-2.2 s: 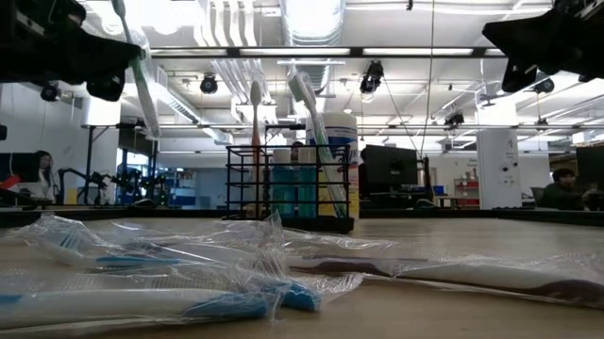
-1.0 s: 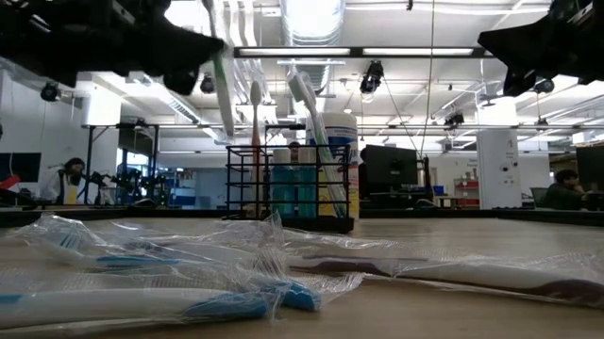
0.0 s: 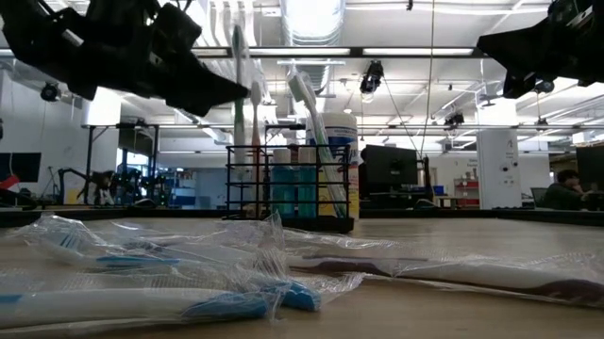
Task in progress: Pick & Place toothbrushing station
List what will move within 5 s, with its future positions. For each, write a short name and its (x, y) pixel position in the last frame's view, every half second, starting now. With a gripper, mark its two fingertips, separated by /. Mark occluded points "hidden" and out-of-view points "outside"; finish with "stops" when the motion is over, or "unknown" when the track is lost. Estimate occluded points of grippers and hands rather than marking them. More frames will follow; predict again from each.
wrapped green toothbrush: (239, 102) (247, 135) (243, 141) stops
robot's left gripper: (246, 84)/(245, 83) (255, 117)/(254, 116) (257, 105)/(250, 98) (234, 56)/(214, 36) (144, 10)/(142, 9) (140, 66)/(139, 65) (141, 79)/(140, 79) stops
robot's right gripper: (478, 42)/(477, 43) (477, 43)/(477, 43) (477, 43)/(477, 43) (478, 43)/(477, 43) (477, 46)/(477, 47) (491, 21)/(490, 22) (442, 16)/(442, 17) (394, 29)/(391, 41) (328, 80)/(339, 118) (345, 192)/(368, 214) (362, 222)/(377, 231)

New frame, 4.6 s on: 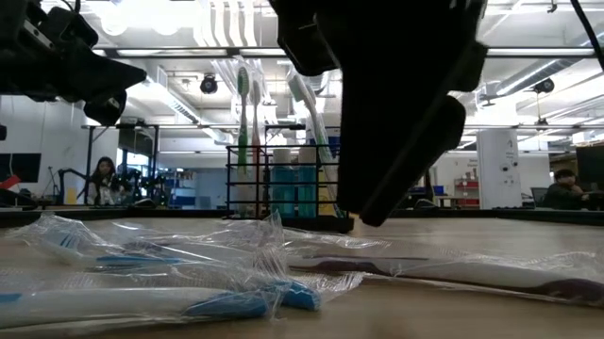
wrapped purple toothbrush: (427, 271) (427, 271) (420, 250) (388, 151) (335, 13) (292, 0) (253, 3) (249, 1) (252, 0) (247, 0) (245, 0)
robot's left gripper: (140, 79)/(139, 79) (140, 80)/(139, 79) (140, 80)/(139, 80) (140, 80)/(139, 79) (134, 49)/(131, 47) (177, 18)/outside outside outside outside outside outside
robot's right gripper: (343, 197)/(366, 217) (366, 236)/(380, 241) (387, 280)/(390, 270) (360, 155)/(360, 156) outside outside outside outside outside outside outside

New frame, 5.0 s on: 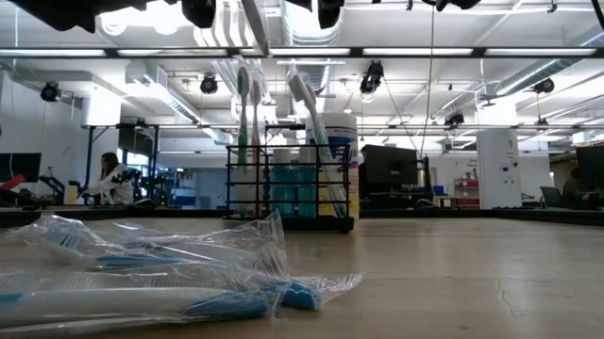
wrapped purple toothbrush: (245, 0) (237, 0) (160, 0) (132, 16) (138, 42) (138, 23) (194, 21) (236, 71) (249, 104) (254, 132) (254, 142)
robot's left gripper: outside outside outside (125, 2)/(124, 0) (132, 19)/(130, 17) (138, 6)/(136, 4) (202, 8)/(201, 7) (238, 43)/(237, 42) (253, 72)/(253, 71) (261, 107)/(260, 106) (260, 125)/(259, 124)
robot's right gripper: outside outside outside outside (482, 15)/(482, 15) (481, 25)/(481, 25) (477, 30)/(477, 30) stops

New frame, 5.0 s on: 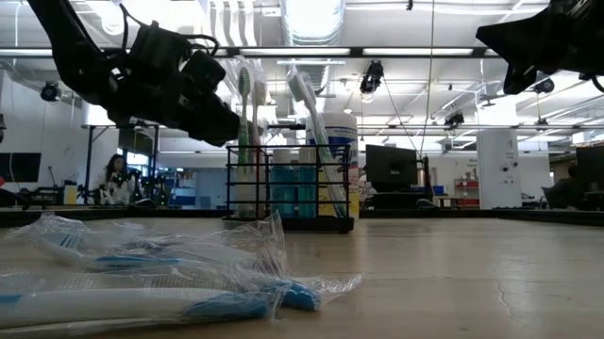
wrapped purple toothbrush: (191, 250) (191, 250) (191, 250) (191, 250) (191, 250) (191, 250) (191, 250) (191, 250) (193, 250) (214, 250) (235, 249)
robot's left gripper: (260, 125)/(259, 124) (261, 130)/(255, 126) (249, 88)/(239, 77) (183, 22)/(169, 8) (141, 34)/(140, 34) (149, 64)/(148, 64) (149, 72)/(149, 72) (149, 80)/(148, 79) (148, 88)/(147, 87) stops
robot's right gripper: (476, 34)/(476, 34) (476, 33)/(476, 34) (476, 34)/(476, 34) (476, 34)/(476, 34) (473, 34)/(473, 34) (401, 28)/(401, 28) outside (195, 99)/(201, 106) (114, 189)/(160, 199) (163, 238)/(201, 237) (209, 260)/(234, 254)

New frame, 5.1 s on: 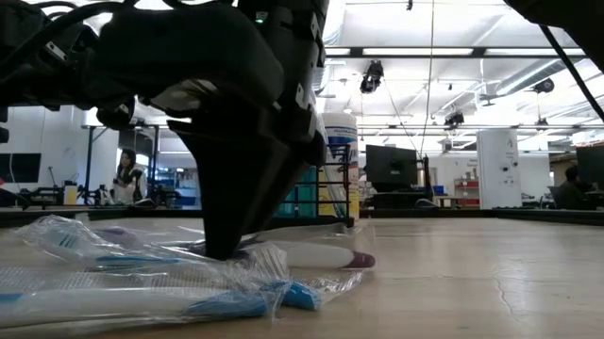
wrapped purple toothbrush: (238, 249) (243, 202) hidden hidden (454, 0) (478, 7) (495, 9) (500, 5) (506, 1) (453, 0) (385, 0)
robot's left gripper: (148, 88)/(148, 87) (148, 88)/(148, 87) (148, 88)/(148, 87) (148, 88)/(148, 87) (152, 87)/(151, 86) (157, 82)/(157, 82) (157, 77)/(156, 77) (157, 78)/(156, 77) (157, 84)/(156, 83) (156, 90)/(156, 89) (156, 93)/(156, 92)
robot's right gripper: (218, 265)/(237, 260) (237, 202)/(239, 202) outside outside outside outside (502, 5)/(501, 6) (501, 13)/(500, 14) outside/(503, 0) outside outside

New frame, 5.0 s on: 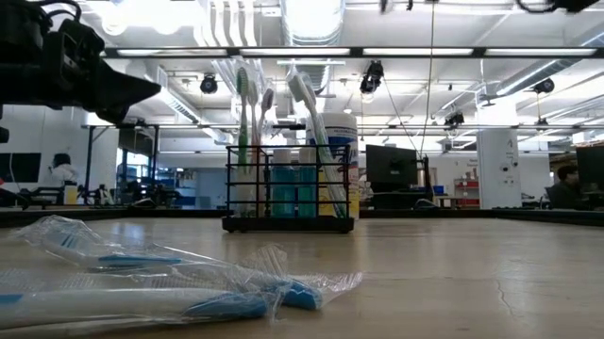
wrapped purple toothbrush: (385, 0) (346, 34) (328, 71) (326, 101) (325, 122) (323, 129) (316, 141) stops
robot's right gripper: outside (340, 31)/(340, 32) (326, 69)/(326, 70) (325, 93)/(325, 93) (321, 116)/(321, 117) (320, 120)/(320, 121) (319, 118)/(321, 123) (312, 105)/(316, 115) (311, 70)/(315, 82) (273, 48)/(282, 64) (266, 71)/(278, 83)

